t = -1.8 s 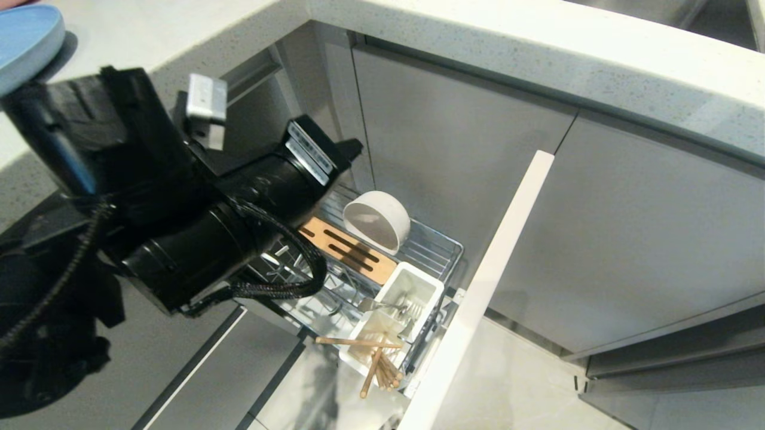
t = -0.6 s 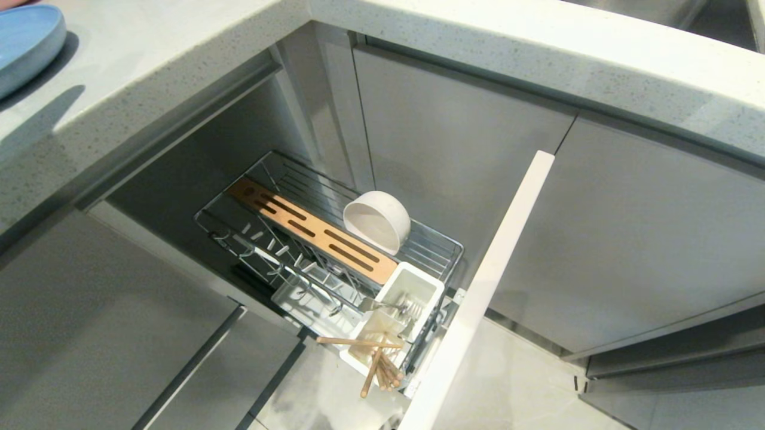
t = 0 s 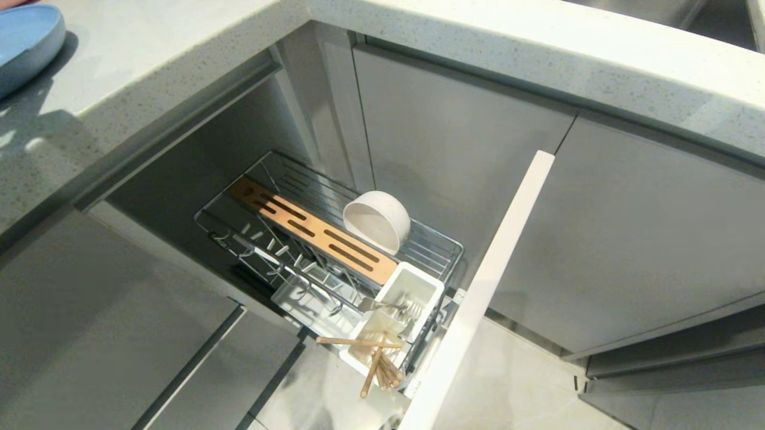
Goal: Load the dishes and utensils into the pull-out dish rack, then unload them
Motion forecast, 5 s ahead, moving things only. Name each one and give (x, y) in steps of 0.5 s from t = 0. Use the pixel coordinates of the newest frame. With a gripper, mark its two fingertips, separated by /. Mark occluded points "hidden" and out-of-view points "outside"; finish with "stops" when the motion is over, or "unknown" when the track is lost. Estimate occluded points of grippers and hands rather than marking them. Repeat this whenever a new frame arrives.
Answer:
blue plate: (12, 49) (12, 49) (12, 49) (12, 49) (12, 49) (12, 49) (11, 48) (10, 47) (10, 45) (4, 24) hidden
robot's left gripper: outside outside outside outside outside/(68, 10) outside/(78, 15) outside/(98, 29) outside/(88, 33) (26, 41)/(49, 37) outside/(7, 15) outside

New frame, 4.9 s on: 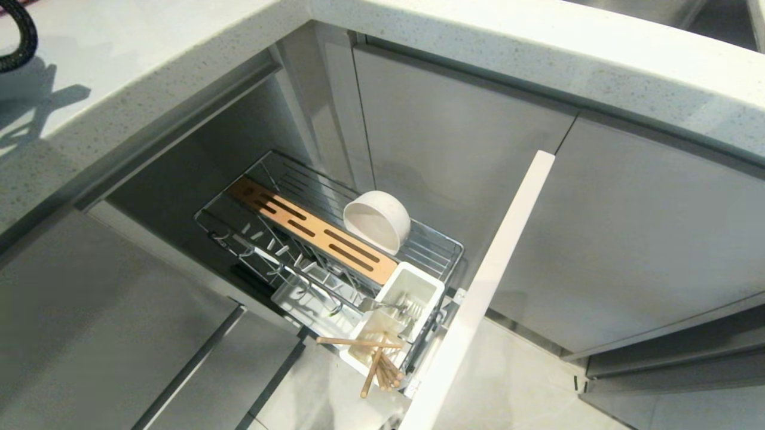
blue plate: hidden hidden hidden (135, 12) (261, 50) (341, 103) (330, 162) (310, 198) (315, 224) (326, 236) (332, 239)
robot's left gripper: outside outside outside outside outside outside (339, 51)/(341, 48) (293, 96)/(294, 93) (287, 131)/(288, 129) (294, 153)/(295, 151) (301, 164)/(301, 161)

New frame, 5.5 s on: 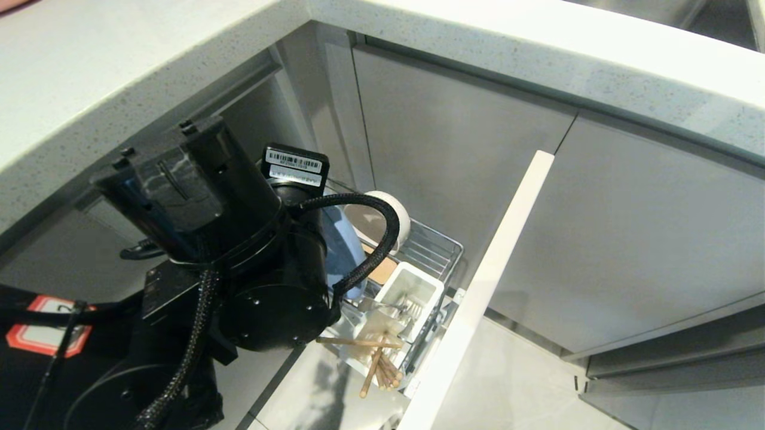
blue plate: (335, 242) (328, 241) (321, 244) (319, 253) stops
robot's left gripper: (297, 170)/(298, 168) (289, 174)/(289, 172) (282, 180)/(282, 179) (295, 206)/(295, 204) (299, 213)/(300, 208) (291, 233)/(305, 190) (271, 236)/(300, 172) (265, 204)/(287, 175) (249, 223)/(251, 223) (291, 172)/(293, 172) (226, 94)/(228, 93)

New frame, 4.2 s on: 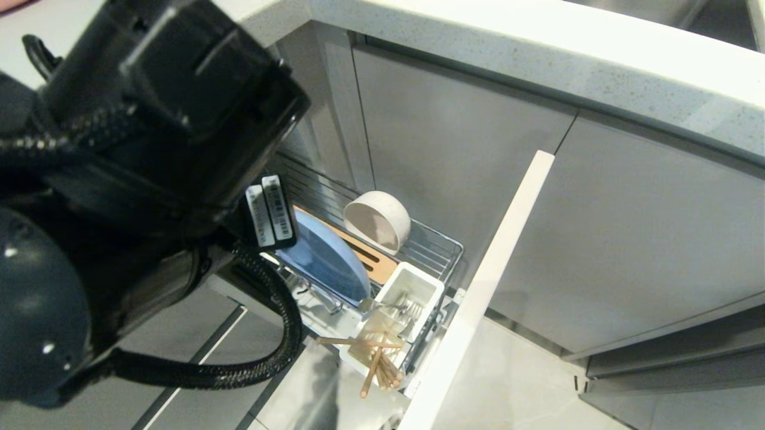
robot's left gripper: (249, 210)/(251, 209) (280, 140)/(282, 140) (196, 63)/(197, 62) outside outside outside outside outside outside outside outside

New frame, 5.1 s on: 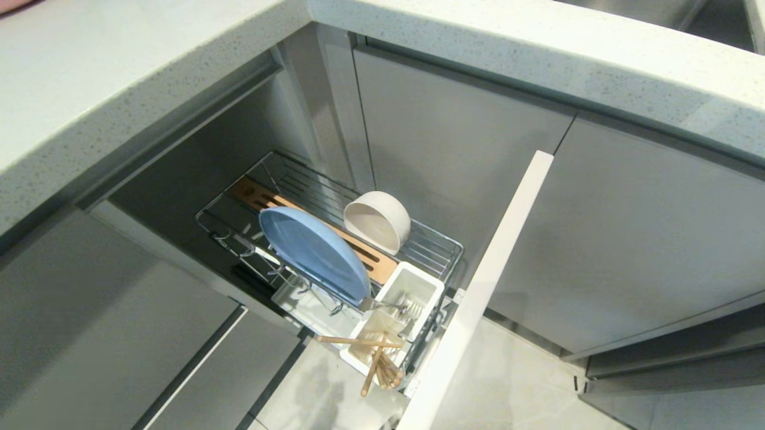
robot's left gripper: outside outside outside outside outside outside (151, 3)/(151, 1) (270, 154)/(271, 153) (278, 225)/(320, 204) (291, 254)/(356, 226) (295, 266)/(365, 234)

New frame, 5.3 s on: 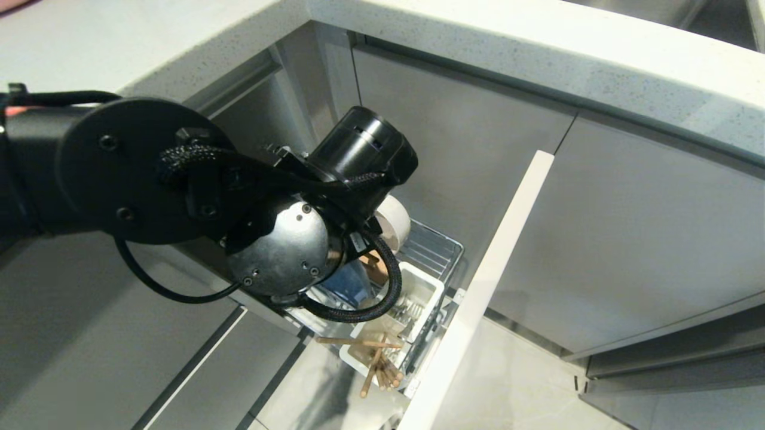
blue plate: (314, 256) (314, 256) (310, 258) (299, 241) (284, 210) (207, 138) (119, 61) hidden hidden hidden hidden
robot's left gripper: (299, 269)/(370, 236) (314, 260)/(354, 242) (333, 253)/(340, 249) (330, 237)/(338, 233) (330, 191)/(336, 187) (249, 80)/(254, 74) outside outside outside stops

